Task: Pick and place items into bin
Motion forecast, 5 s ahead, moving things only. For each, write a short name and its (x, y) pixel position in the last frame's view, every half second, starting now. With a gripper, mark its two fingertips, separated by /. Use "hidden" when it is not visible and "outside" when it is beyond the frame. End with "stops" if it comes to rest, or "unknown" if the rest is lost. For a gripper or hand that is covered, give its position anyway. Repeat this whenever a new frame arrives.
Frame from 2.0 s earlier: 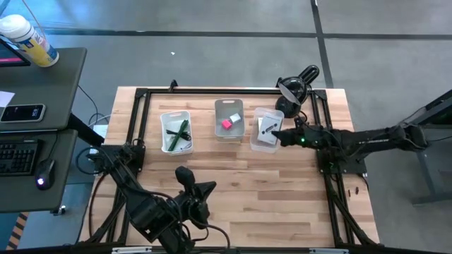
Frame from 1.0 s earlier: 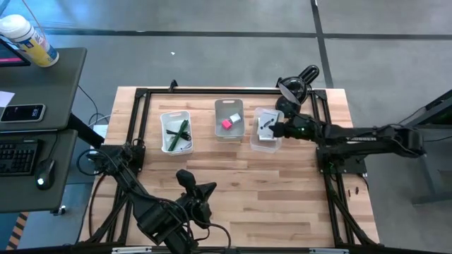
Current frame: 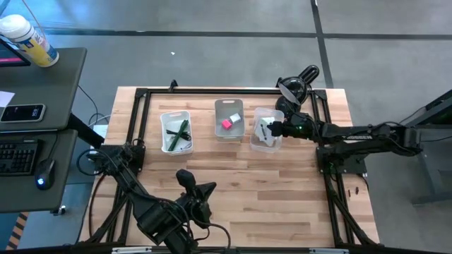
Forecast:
robot's left gripper: (215, 183)/(215, 183) (215, 183)/(215, 183) (216, 177)/(216, 178) (220, 163)/(220, 163) (243, 153)/(243, 153) (268, 153)/(268, 153) (240, 131)/(240, 131) (201, 121)/(201, 121) (183, 128)/(183, 129) (181, 135)/(181, 135) (168, 137)/(168, 137)
robot's right gripper: (267, 125)/(269, 126) (269, 121)/(271, 121) (272, 123)/(273, 122) (281, 130)/(281, 127) (283, 137)/(282, 133) (288, 141)/(286, 135) (287, 131)/(287, 126) (287, 133)/(287, 128) (287, 134)/(287, 129) (288, 137)/(287, 132) (302, 138)/(300, 132)

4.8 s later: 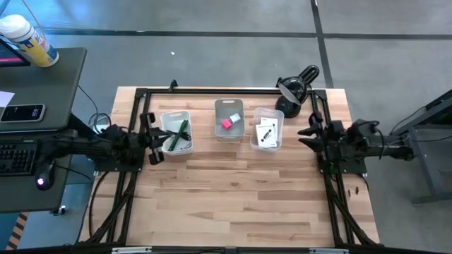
robot's left gripper: (173, 136)/(173, 136) (166, 140)/(166, 140) (166, 152)/(166, 152) (169, 163)/(169, 163) (171, 157)/(171, 157) (171, 151)/(171, 151) (175, 155)/(175, 155) stops
robot's right gripper: (297, 138)/(296, 133) (302, 140)/(301, 134) (293, 144)/(292, 139) (290, 142)/(289, 137) (290, 142)/(289, 137) (290, 140)/(289, 135) (288, 143)/(287, 138) (288, 143)/(287, 138) (286, 144)/(285, 140) (284, 148)/(284, 143) (284, 149)/(283, 144)

